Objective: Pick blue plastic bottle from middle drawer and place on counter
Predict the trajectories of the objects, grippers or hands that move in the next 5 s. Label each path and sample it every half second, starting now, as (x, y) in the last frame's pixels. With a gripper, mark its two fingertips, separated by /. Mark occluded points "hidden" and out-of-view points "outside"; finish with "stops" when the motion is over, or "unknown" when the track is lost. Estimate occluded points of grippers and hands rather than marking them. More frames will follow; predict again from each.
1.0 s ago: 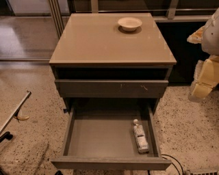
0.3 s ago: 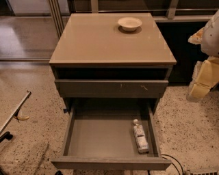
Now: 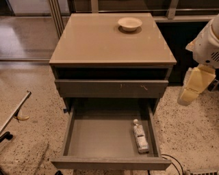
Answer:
robot gripper with yellow fingers: (183, 104)/(181, 97) (165, 112)/(166, 106) (149, 124)/(151, 118) (138, 131)/(143, 125) (128, 138)/(134, 132) (122, 136)/(130, 132) (119, 136)/(129, 133) (120, 139)/(131, 135) (123, 141)/(139, 137) (125, 142)/(142, 136) (130, 139)/(142, 135)

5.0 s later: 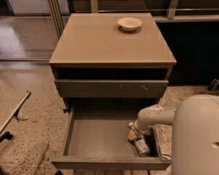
clear plastic bottle with white cap: (140, 140) (142, 137) (145, 131) (151, 113) (152, 93) (151, 73) (151, 52) (139, 43) (130, 38) (125, 39) (121, 42)
robot gripper with yellow fingers: (130, 139)/(142, 135) (132, 136)/(143, 131) (136, 130)/(145, 125) (139, 114)/(149, 108) (140, 95)/(149, 88) (139, 74)/(148, 67) (138, 53)/(147, 46) (127, 46)/(136, 39) (118, 42)/(126, 35) (115, 43)/(122, 35) (112, 47)/(118, 38)

